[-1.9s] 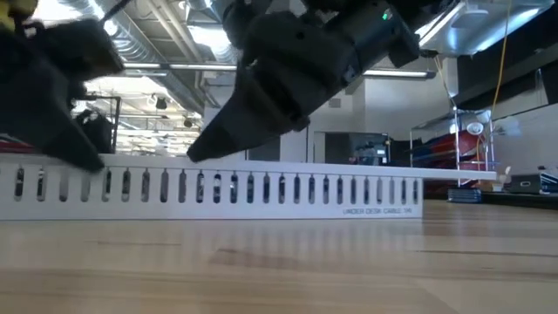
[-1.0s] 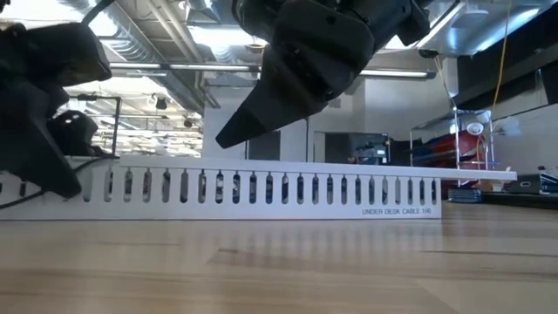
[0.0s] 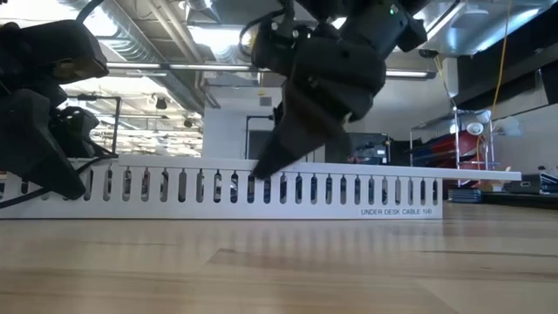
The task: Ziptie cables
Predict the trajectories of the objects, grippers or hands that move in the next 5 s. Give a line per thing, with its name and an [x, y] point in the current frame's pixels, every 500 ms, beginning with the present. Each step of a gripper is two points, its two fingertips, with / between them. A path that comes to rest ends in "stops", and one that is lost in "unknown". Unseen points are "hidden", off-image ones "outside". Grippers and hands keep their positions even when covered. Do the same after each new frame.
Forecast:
long white duct cover: [315, 167] [302, 166] [289, 164] [276, 162] [281, 162] [287, 161] [287, 164] [288, 166] [295, 165] [295, 166] [280, 165]
black cable: [59, 182] [56, 186] [53, 190] [51, 194] [48, 196] [49, 195] [33, 181] [36, 176] [44, 177] [44, 180] [33, 178]
robot's left gripper: [100, 192]/[80, 195] [96, 195]/[74, 198] [96, 194]/[74, 197] [108, 187]/[91, 187] [108, 194]/[91, 192] [109, 193]/[89, 191] [105, 205]/[71, 199] [83, 182]/[43, 173] [87, 181]/[66, 179] [86, 181]/[65, 179] [82, 184]/[59, 182]
robot's right gripper: [258, 172]/[256, 171] [239, 174]/[239, 174] [189, 166]/[197, 169] [178, 159]/[191, 165] [174, 155]/[192, 164] [175, 154]/[192, 163] [181, 162]/[196, 169] [187, 168]/[200, 173] [179, 153]/[193, 161] [222, 185]/[225, 184] [197, 175]/[203, 176]

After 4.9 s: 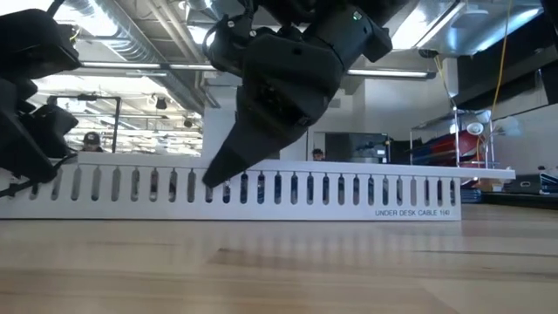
long white duct cover: [289, 166] [247, 163] [258, 163] [262, 165] [267, 165] [269, 166] [263, 166] [226, 162] [248, 163] stops
black cable: [39, 177] [9, 184] [36, 186] [24, 164] [33, 166] [37, 166] [31, 166] [16, 162] [29, 165] [25, 166] [23, 165]
robot's left gripper: [84, 183]/[62, 180] [80, 185]/[56, 183] [91, 183]/[68, 177] [55, 161]/[11, 144] [76, 183]/[44, 180] [62, 186]/[38, 186] [57, 187]/[31, 188] [54, 189]/[25, 190] [68, 184]/[34, 183] [61, 150]/[29, 139] [39, 150]/[3, 141]
robot's right gripper: [208, 175]/[211, 175] [155, 170]/[167, 172] [144, 158]/[162, 163] [158, 175]/[172, 176] [162, 179]/[175, 178] [222, 152]/[221, 154] [221, 174]/[220, 174] [164, 173]/[172, 176] [149, 163]/[165, 168] [179, 130]/[186, 141] [250, 117]/[246, 130]

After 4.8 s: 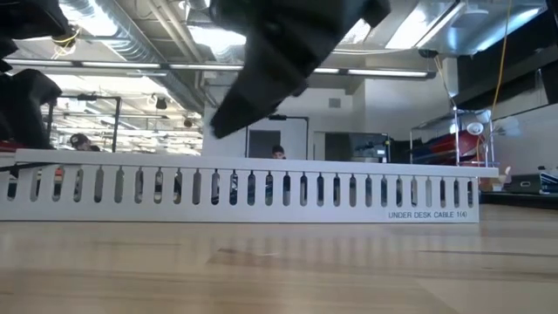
long white duct cover: [248, 164] [243, 163] [237, 163] [232, 162] stops
black cable: [24, 166] [20, 164] [16, 163] [12, 161] stops
robot's left gripper: [46, 147]/[10, 137] [45, 153]/[15, 144] [29, 160]/outside [21, 160]/outside [37, 159]/[1, 143] [47, 167]/[3, 149] [9, 174]/outside outside outside outside [16, 192]/outside
robot's right gripper: [210, 123]/[211, 134] [268, 115]/[261, 128] [267, 119]/[260, 129] [268, 121]/[261, 130] [267, 123]/[261, 130] [266, 125]/[262, 131] [267, 126]/[263, 131] [278, 134]/[274, 138] [265, 125]/[265, 133] [262, 124]/[262, 131] [253, 118]/[255, 126]

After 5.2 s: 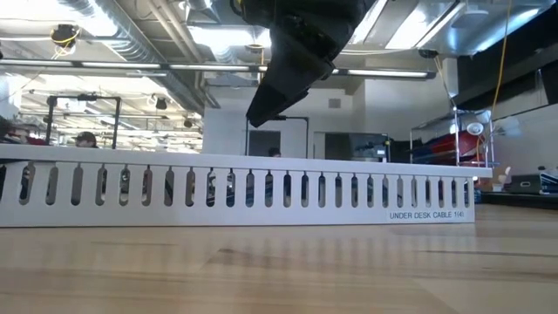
long white duct cover: [233, 162] [232, 162] [233, 161] [233, 161] [230, 160] [223, 160] stops
robot's left gripper: [23, 196]/outside [20, 194]/outside [19, 192]/outside [18, 193]/outside [18, 195]/outside [22, 194]/outside [23, 193]/outside [23, 193]/outside [23, 194]/outside [35, 191]/[2, 193] [25, 199]/outside
robot's right gripper: [251, 116]/[254, 124] [226, 144]/[233, 151] [239, 144]/[234, 152] [255, 171]/[249, 173] [228, 168]/[228, 172] [212, 167]/[214, 171] [211, 169]/[213, 173] [206, 175]/[210, 178] [206, 176]/[210, 179] [210, 163]/[218, 181] [206, 82]/[214, 113]

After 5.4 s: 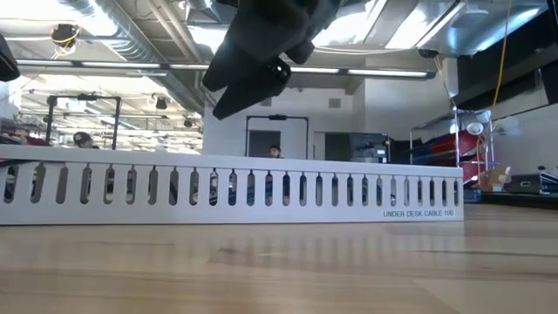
robot's left gripper: [8, 213]/outside [21, 152]/outside [58, 81]/[8, 31] [101, 64]/[73, 23] [141, 64]/[132, 35] [154, 71]/[147, 50] [157, 77]/[151, 62] [156, 92]/[154, 80] [163, 91]/[161, 77] [160, 72]/[144, 50] [148, 91]/[130, 69]
robot's right gripper: [209, 79]/[217, 112] [215, 85]/[222, 116] [210, 40]/[216, 76] [221, 24]/[226, 60] [240, 65]/[241, 89] [319, 44]/[319, 71] [369, 59]/[367, 83] [414, 64]/[404, 91] [421, 73]/[417, 94] [431, 70]/[420, 94] [438, 83]/[428, 103]

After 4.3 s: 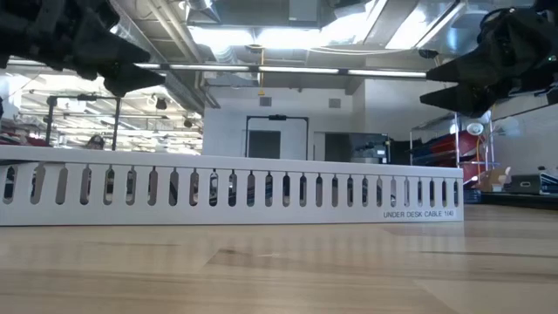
robot's left gripper: [165, 81]/[151, 61] [149, 91]/[133, 70] stops
robot's right gripper: [426, 74]/[419, 97] [437, 74]/[424, 96] [473, 45]/[439, 74] [461, 59]/[432, 82] [453, 68]/[428, 90] [450, 84]/[426, 104] stops

